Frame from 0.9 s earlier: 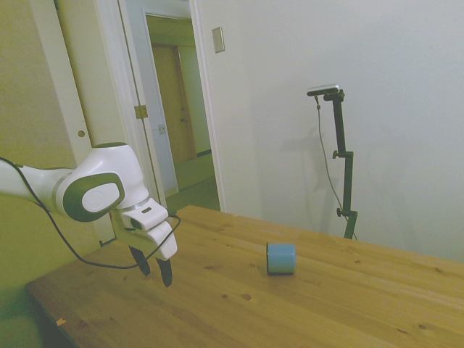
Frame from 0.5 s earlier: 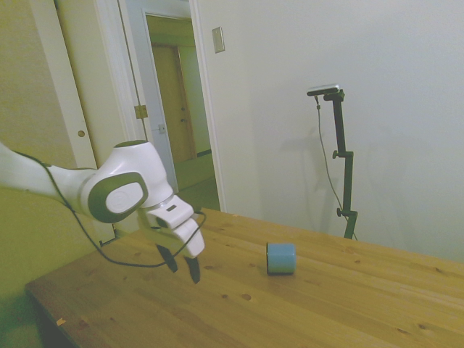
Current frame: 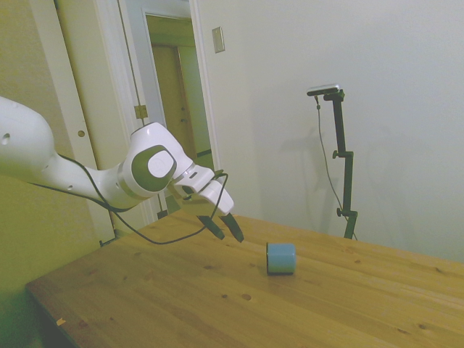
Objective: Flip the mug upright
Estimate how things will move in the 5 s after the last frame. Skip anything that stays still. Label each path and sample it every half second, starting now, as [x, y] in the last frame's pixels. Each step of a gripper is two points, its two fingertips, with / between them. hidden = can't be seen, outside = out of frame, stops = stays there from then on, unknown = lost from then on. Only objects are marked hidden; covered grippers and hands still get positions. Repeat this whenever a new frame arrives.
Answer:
blue mug: [281, 259] [281, 259] [281, 259] [281, 259] [280, 259] [280, 259] [280, 258] [280, 258] [281, 252] [275, 246] [245, 237]
gripper: [239, 241]/[221, 238] [251, 239]/[237, 242] [266, 223]/[252, 235] [268, 235]/[256, 248] [278, 236]/[268, 250] [285, 236]/[275, 250] [289, 240]/[279, 253] [287, 245]/[282, 252] [286, 247]/[284, 249] [280, 237]/[280, 237] [252, 232]/[252, 232]

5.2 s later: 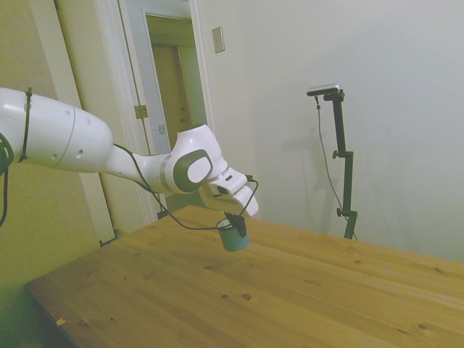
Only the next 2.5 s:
blue mug: [233, 234] [222, 240] [219, 248] [219, 255] [218, 258] [218, 260]
gripper: [245, 234]/[245, 234] [234, 239]/[234, 239] [228, 249]/[228, 249] [229, 257]/[229, 257] [228, 268]/[228, 268] [233, 266]/[226, 262]

